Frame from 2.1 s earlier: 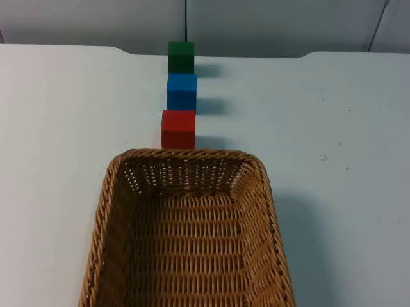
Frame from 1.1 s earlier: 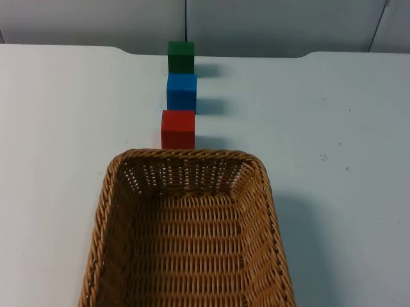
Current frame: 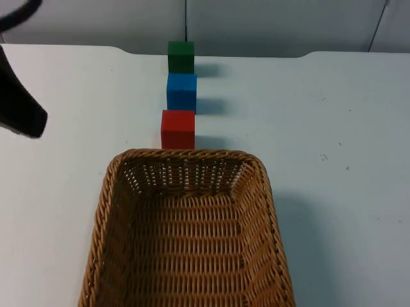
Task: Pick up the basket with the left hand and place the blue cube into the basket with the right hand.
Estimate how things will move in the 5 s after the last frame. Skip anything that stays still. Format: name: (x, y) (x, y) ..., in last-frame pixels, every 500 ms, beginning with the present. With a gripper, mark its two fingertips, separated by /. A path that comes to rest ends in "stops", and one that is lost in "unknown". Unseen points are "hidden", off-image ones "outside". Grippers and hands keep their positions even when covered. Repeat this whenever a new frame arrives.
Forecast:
brown wicker basket: (186, 238) (186, 238) (186, 238) (186, 238) (186, 238) (185, 240) (168, 225) (133, 189) (42, 165) (42, 156) (45, 156)
robot's left gripper: outside/(27, 137) (18, 201)/(75, 186) (63, 256)/(119, 249) (88, 251)/(141, 243) (87, 253)/(141, 242) (100, 250)/(125, 244) (113, 245)/(120, 243) (57, 172)/(63, 168) outside outside outside

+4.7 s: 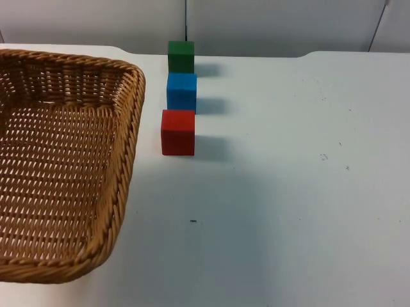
brown wicker basket: (44, 164) (45, 152) (47, 139) (45, 143) (43, 143) (42, 143) (40, 145) stops
blue cube: (182, 93) (182, 93) (182, 93) (182, 93) (182, 93) (182, 93) (182, 93) (182, 93) (182, 90) (183, 85) (183, 80)
robot's right gripper: outside outside outside outside (174, 36)/(227, 44) (164, 69)/(213, 78) (163, 90)/(209, 100) (162, 86)/(202, 96) (162, 86)/(201, 95) (168, 93)/(195, 99) (168, 75)/(196, 79)

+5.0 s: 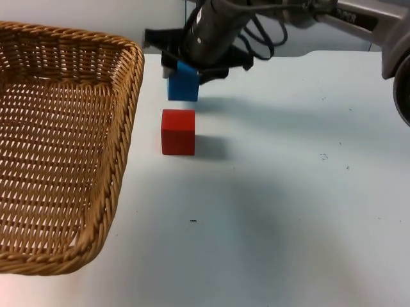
brown wicker basket: (39, 146) (40, 148) (41, 151) (41, 152) (41, 151) (49, 151) (52, 154) (51, 155) (51, 154) (50, 159) (49, 164)
blue cube: (183, 80) hidden hidden hidden hidden hidden hidden (85, 27) (88, 91) (90, 118) (89, 125)
robot's right gripper: (168, 75)/(196, 79) outside outside outside outside outside outside (68, 3)/outside (67, 106)/(101, 89) (64, 130)/(106, 108) outside

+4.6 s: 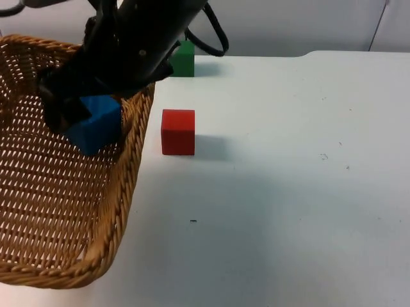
brown wicker basket: (49, 160) (48, 166) (48, 171) (47, 177) (44, 200) (45, 206) stops
blue cube: (90, 120) (89, 126) (88, 133) (86, 139) (85, 167) stops
robot's right gripper: (57, 125)/(112, 97) outside outside outside outside outside outside outside outside outside outside

